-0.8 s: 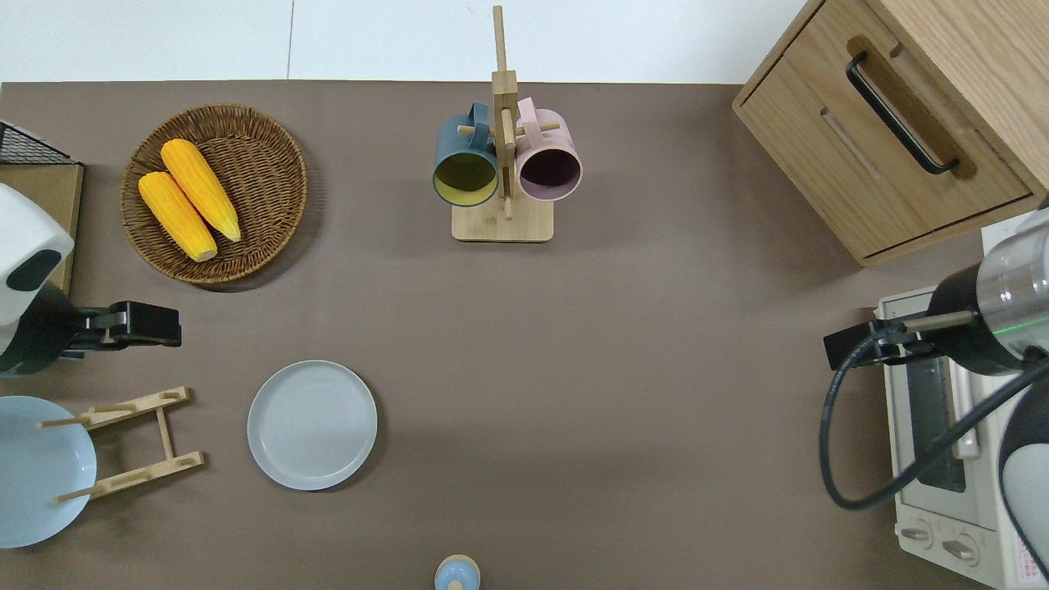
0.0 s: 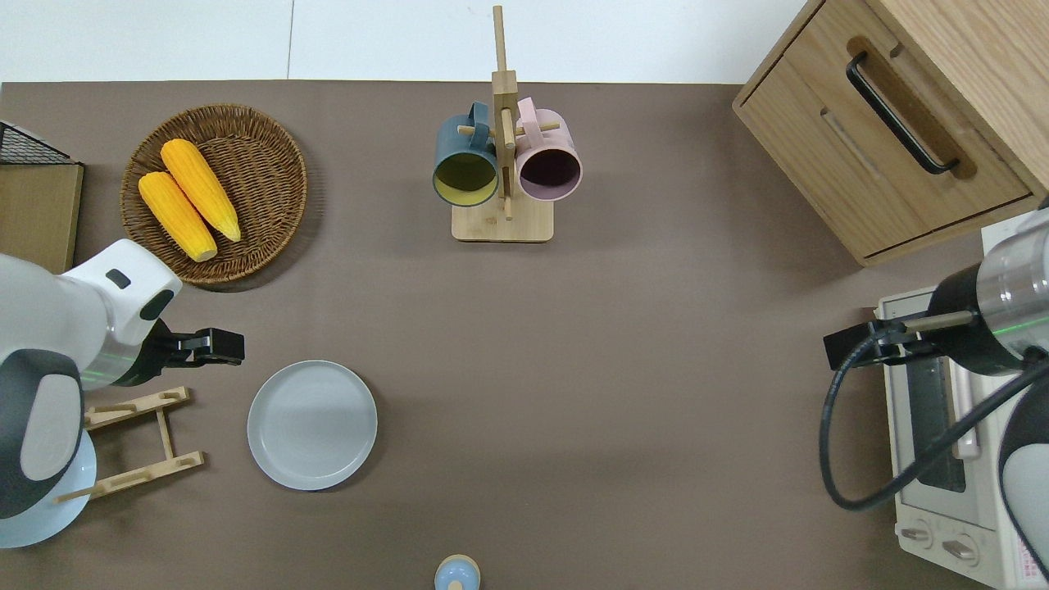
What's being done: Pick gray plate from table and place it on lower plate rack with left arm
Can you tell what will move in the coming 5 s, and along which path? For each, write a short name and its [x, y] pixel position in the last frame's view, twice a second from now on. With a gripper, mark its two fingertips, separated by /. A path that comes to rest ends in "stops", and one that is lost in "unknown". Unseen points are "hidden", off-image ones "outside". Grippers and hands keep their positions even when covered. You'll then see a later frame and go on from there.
gray plate: [311, 424] [311, 424] [311, 424] [311, 424] [311, 423] [304, 407] [266, 395] [172, 408] [88, 435] [97, 439] [105, 434]
robot's left gripper: [235, 358]/[161, 368] [262, 391]/[195, 401] [277, 421]/[214, 431] [283, 429]/[232, 438] [261, 434]/[255, 435] [250, 421]/[247, 422] [220, 408]/[218, 408] [101, 420]/[98, 420] outside [18, 460]/[15, 461] [52, 452]/[50, 453]

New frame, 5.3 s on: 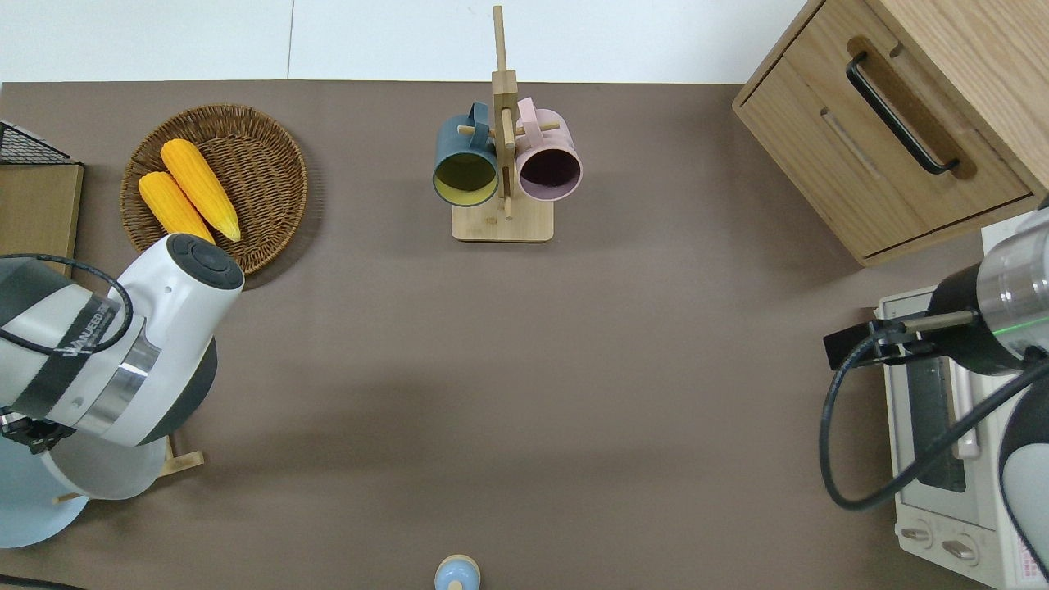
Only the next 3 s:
robot's left gripper: [39, 449]/[37, 450] [43, 449]/[40, 450] [94, 446]/[52, 455] [183, 401]/[102, 426] [240, 369]/[160, 395] [253, 344]/[163, 359] [253, 336]/[163, 347]

